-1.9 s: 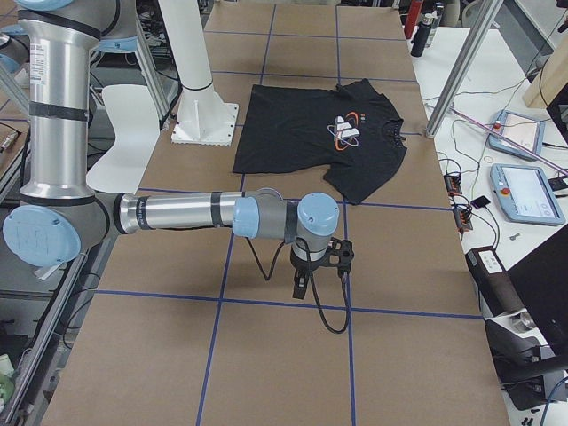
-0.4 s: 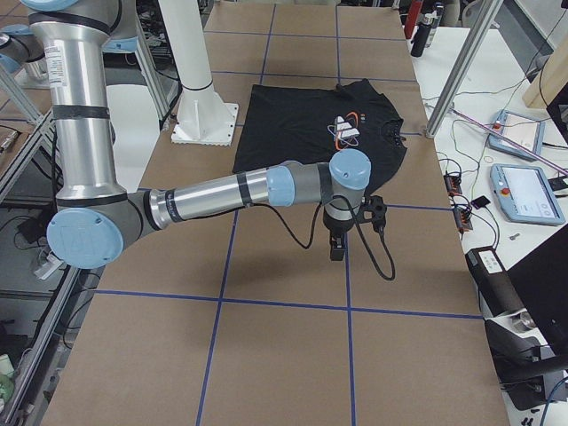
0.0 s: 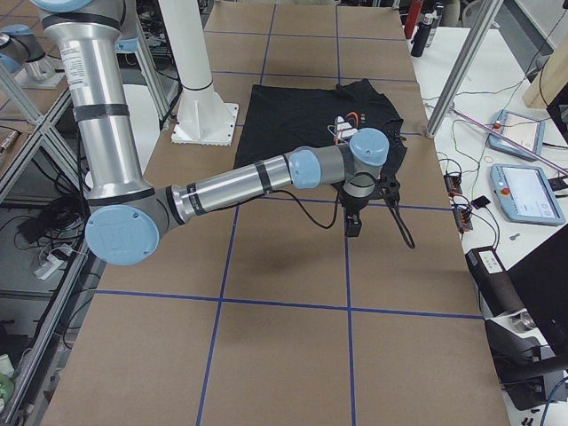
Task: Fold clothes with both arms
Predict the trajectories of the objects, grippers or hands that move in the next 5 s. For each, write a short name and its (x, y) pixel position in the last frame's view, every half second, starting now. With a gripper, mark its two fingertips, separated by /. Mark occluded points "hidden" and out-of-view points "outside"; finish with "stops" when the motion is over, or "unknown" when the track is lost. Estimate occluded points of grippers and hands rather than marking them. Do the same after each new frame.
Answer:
robot's left gripper: outside/(335, 2) (353, 9)/(347, 15) (358, 25)/(353, 29) (360, 41)/(358, 45) (362, 44)/(360, 48) stops
robot's right gripper: (346, 206)/(349, 232) (366, 198)/(374, 223) (372, 188)/(378, 210) (367, 182)/(374, 203) (357, 183)/(363, 203) (355, 189)/(360, 206) (355, 191)/(360, 207) (355, 193)/(359, 206) stops

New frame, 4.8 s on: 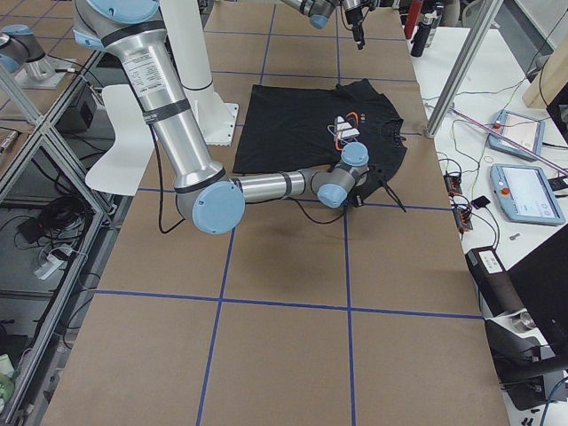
robot's left gripper: (362, 46)/(359, 50) (362, 46)/(359, 50) (362, 46)/(359, 49) (362, 46)/(360, 49) (362, 46)/(360, 49) (362, 45)/(359, 49) (362, 45)/(359, 49) (362, 45)/(360, 49) (363, 47)/(361, 50) (366, 58)/(365, 63) (370, 67)/(370, 73)
robot's right gripper: (353, 196)/(356, 204) (353, 197)/(355, 205) (355, 199)/(355, 199) (361, 180)/(361, 181) (365, 150)/(365, 150) (377, 139)/(377, 139) (378, 135)/(378, 135) (379, 135)/(379, 136) (378, 121)/(380, 130) (372, 114)/(373, 133) (364, 117)/(366, 137)

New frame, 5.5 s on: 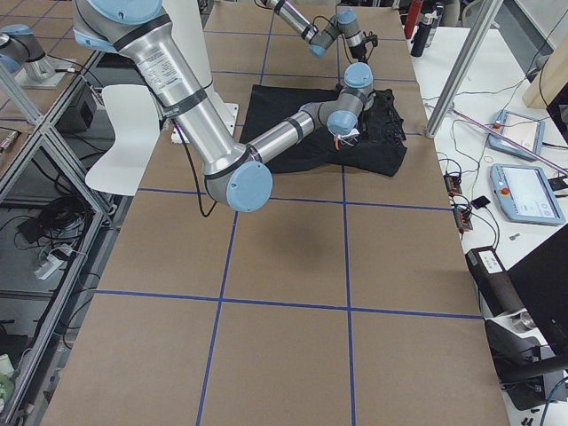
robot's left gripper: (367, 74)/(367, 80) (365, 78)/(364, 83) (364, 79)/(364, 83) (364, 81)/(364, 81) (367, 79)/(367, 79) (369, 79)/(369, 79) (370, 99)/(370, 99) (370, 108)/(370, 108) (366, 104)/(370, 105) (339, 88)/(343, 88) (315, 66)/(318, 66)
robot's right gripper: (364, 117)/(365, 137) (364, 117)/(366, 137) (365, 118)/(366, 139) (365, 119)/(366, 139) (365, 120)/(366, 140) (366, 121)/(367, 141) (366, 120)/(367, 141) (366, 121)/(367, 141) (365, 120)/(366, 141) (353, 113)/(353, 133) (322, 113)/(320, 134)

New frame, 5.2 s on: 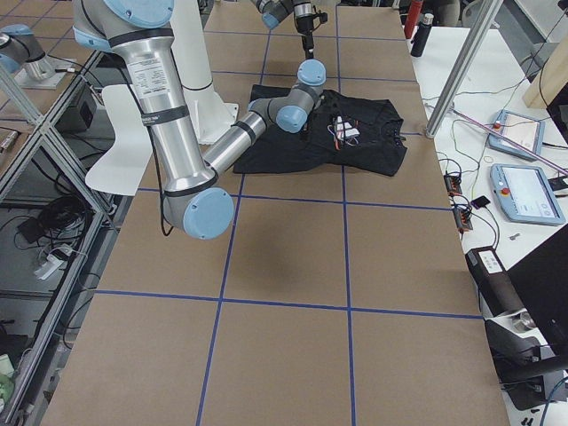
robot's left gripper: (309, 60)/(311, 60) (300, 53)/(302, 52) (299, 49)/(300, 47) stops
robot's right gripper: (309, 116)/(306, 137) (277, 129)/(274, 148) (249, 144)/(247, 162) (242, 154)/(240, 171) (240, 156)/(238, 173) (238, 159)/(236, 174) (238, 161)/(236, 173) (237, 163)/(236, 174) (237, 165)/(236, 175) (236, 168)/(235, 176) (236, 171)/(236, 173)

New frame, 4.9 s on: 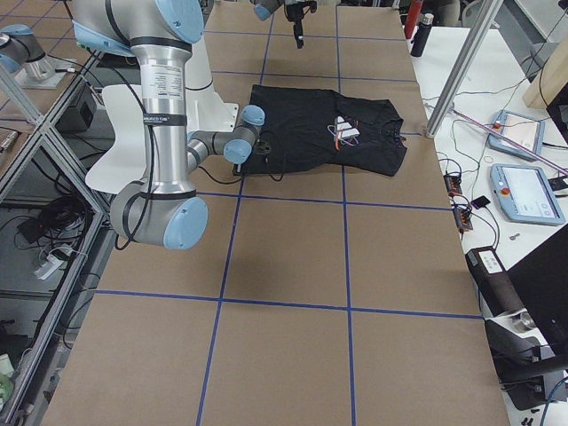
robot's left gripper: (299, 49)/(300, 47) (299, 49)/(301, 46) (296, 49)/(298, 47) (281, 59)/(284, 58) (269, 71)/(272, 71) (264, 76)/(268, 77) (260, 80)/(264, 81) (257, 84)/(261, 86) (256, 85)/(259, 87) (253, 86)/(256, 89) (253, 88)/(255, 90)
robot's right gripper: (236, 169)/(235, 175) (235, 168)/(235, 169) (239, 157)/(239, 158) (244, 143)/(244, 144) (248, 137)/(248, 138) (250, 134)/(250, 135) (250, 133)/(250, 134) stops

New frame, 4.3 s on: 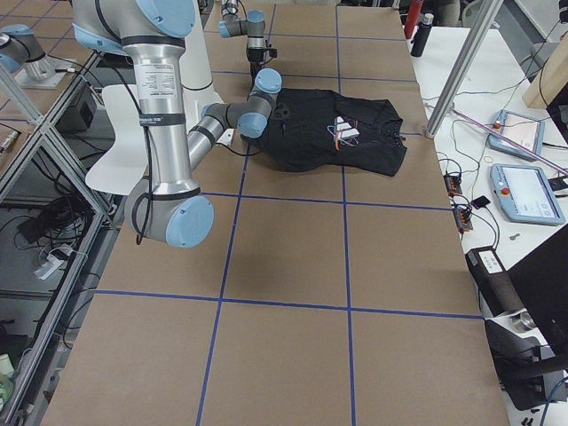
black printed t-shirt: (324, 130) (324, 130) (324, 130) (322, 129) (320, 127) (307, 122) (295, 119) (300, 119) (312, 120) (322, 120) (329, 120)
robot's left gripper: (254, 86)/(257, 88) (252, 87)/(255, 89) (253, 89)/(255, 91) (254, 89)/(254, 89) (252, 81)/(252, 81) (243, 68)/(243, 68) (232, 62)/(232, 62) (237, 58)/(237, 58) (263, 54)/(263, 53) (300, 47)/(300, 46) (330, 57)/(330, 57)
robot's right gripper: (253, 131)/(253, 132) (254, 131)/(253, 132) (254, 131)/(254, 131) (254, 131)/(254, 131) (253, 129)/(253, 130) (241, 123)/(241, 124) (222, 138)/(221, 139) (227, 138)/(227, 139) (257, 132)/(257, 133) (296, 132)/(296, 132) (331, 136)/(331, 136)

